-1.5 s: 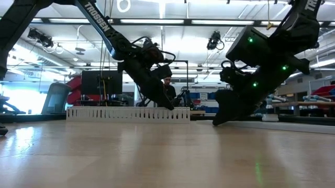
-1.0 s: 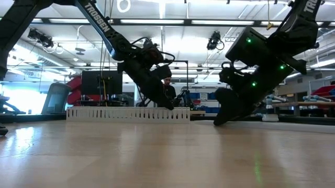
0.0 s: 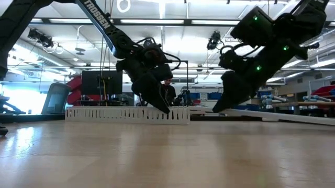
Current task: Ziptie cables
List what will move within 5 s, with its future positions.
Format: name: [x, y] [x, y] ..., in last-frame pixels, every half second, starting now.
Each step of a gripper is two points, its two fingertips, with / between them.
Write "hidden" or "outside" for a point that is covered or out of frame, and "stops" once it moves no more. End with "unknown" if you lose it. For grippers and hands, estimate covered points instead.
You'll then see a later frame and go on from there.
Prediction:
white slotted cable duct: [128, 115] [128, 115] [129, 115] [129, 115] [129, 115] [131, 115] [133, 115] [133, 115] [132, 115] [136, 113] [136, 115]
long white duct cover: [271, 115] [270, 115] [268, 115] [267, 114] [267, 113] [267, 113] [267, 113] [267, 113] [267, 113] [267, 113] [270, 108]
robot's left gripper: [171, 116]/[167, 115] [172, 116]/[168, 115] [173, 116]/[168, 115] [173, 116]/[169, 115] [173, 116]/[169, 115] [177, 114]/[174, 114] [179, 112]/[176, 113] [176, 115]/[174, 114] [177, 115]/[174, 114] [184, 106]/[180, 103] [185, 106]/[180, 102]
robot's right gripper: [214, 111]/[219, 109] [210, 106]/[213, 105] [211, 107]/[212, 107] [211, 108]/[212, 107] [211, 107]/[212, 105] [211, 107]/[212, 105] [211, 107]/[212, 105] [211, 107]/[212, 106] [211, 107]/[212, 106] [211, 107]/[212, 106] [212, 101]/[214, 100]

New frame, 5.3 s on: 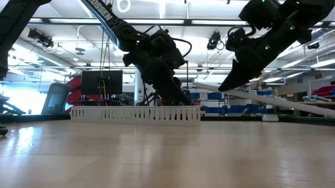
long white duct cover: [273, 101] [275, 101] [275, 101] [275, 101] [275, 101] [275, 102] [274, 105] [273, 110] [272, 113] stops
robot's left gripper: [189, 103]/[184, 100] [193, 112]/[189, 109] [197, 103]/[195, 102] [194, 106]/[192, 107] [193, 106]/[193, 108] [189, 116]/[188, 118] [193, 114]/[191, 114] stops
robot's right gripper: [219, 89]/[220, 90] [222, 91]/[223, 93] [224, 91]/[224, 93] [224, 91]/[223, 93] [224, 91]/[223, 93] [223, 91]/[223, 92] [224, 100]/[224, 100] [222, 105]/[222, 105] [222, 110]/[221, 110] stops

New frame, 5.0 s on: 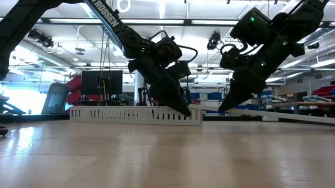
robot's left gripper: [192, 114]/[189, 115] [192, 114]/[189, 115] [191, 109]/[188, 109] [185, 110]/[181, 109] stops
robot's right gripper: [219, 110]/[220, 109] [217, 102]/[218, 102] [217, 98]/[218, 99] [217, 99]/[218, 99] [214, 95]/[215, 97] [211, 93]/[212, 94] [211, 93]/[211, 93] [207, 107]/[207, 107] [198, 103]/[198, 103] [197, 101]/[197, 101] [200, 103]/[200, 103]

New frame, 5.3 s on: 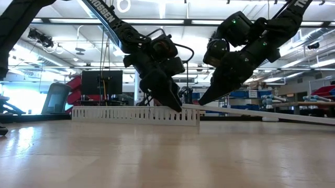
long white duct cover: [266, 114] [266, 114] [267, 114] [266, 114] [261, 114] [262, 110] [262, 110] [262, 110] [262, 110] [259, 109] [252, 107]
robot's left gripper: [184, 112]/[180, 111] [188, 104]/[183, 103] [180, 111]/[173, 110] [180, 111]/[174, 110] [180, 111]/[175, 110] [179, 111]/[174, 111] [179, 112]/[173, 112] [179, 107]/[172, 107] [170, 109]/[162, 107] [167, 114]/[161, 113] [167, 114]/[162, 113]
robot's right gripper: [200, 103]/[200, 103] [200, 103]/[200, 103] [202, 104]/[202, 104] [201, 103]/[201, 103] [194, 107]/[194, 107] [181, 99]/[181, 99] [182, 99]/[182, 99] [180, 92]/[180, 92] [187, 100]/[187, 100] [189, 103]/[189, 103] [182, 108]/[182, 108]

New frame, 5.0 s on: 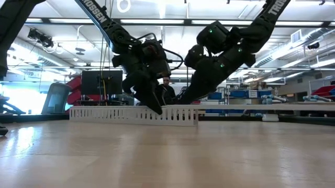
white slotted cable duct: [133, 115] [133, 115] [132, 115] [131, 115] [131, 115] [129, 115] [127, 115] stops
long white duct cover: [252, 107] [252, 107] [254, 108] [254, 108] [254, 108] [250, 108] [244, 108] stops
robot's left gripper: [167, 114]/[162, 113] [167, 114]/[162, 113] [169, 114]/[164, 113] [169, 114]/[165, 113] [167, 112]/[163, 111] [159, 118]/[155, 117] [162, 117]/[158, 117] [161, 118]/[156, 118] [153, 108]/[147, 105] [154, 108]/[152, 107] [150, 111]/[148, 111]
robot's right gripper: [182, 108]/[182, 108] [173, 102]/[173, 102] [174, 88]/[174, 88] [181, 91]/[181, 91] [184, 94]/[184, 94] [181, 106]/[181, 106] [170, 105]/[170, 105] [169, 97]/[169, 97] [170, 99]/[170, 99] [172, 100]/[172, 100] [173, 102]/[173, 102]

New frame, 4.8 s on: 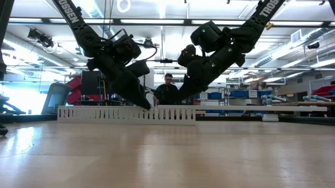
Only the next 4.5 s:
white slotted cable duct: [127, 115] [127, 115] [124, 115] [111, 115] [109, 115] [108, 115] [104, 112] [103, 115] stops
long white duct cover: [242, 108] [242, 108] [236, 109] [221, 109] [216, 108] [212, 108] [210, 107] [209, 108] stops
robot's left gripper: [152, 110]/[150, 109] [149, 112]/[148, 112] [149, 112]/[147, 113] [149, 112]/[148, 112] [150, 104]/[149, 105] [137, 103]/[136, 104] [127, 114]/[126, 113] [134, 104]/[134, 104] [124, 105]/[121, 102] [118, 112]/[115, 112]
robot's right gripper: [172, 101]/[172, 101] [173, 102]/[173, 102] [175, 109]/[175, 109] [152, 107]/[152, 107] [152, 97]/[152, 97] [153, 98]/[153, 98] [153, 99]/[153, 99] [153, 99]/[153, 99] [156, 102]/[156, 102] [154, 99]/[154, 99]

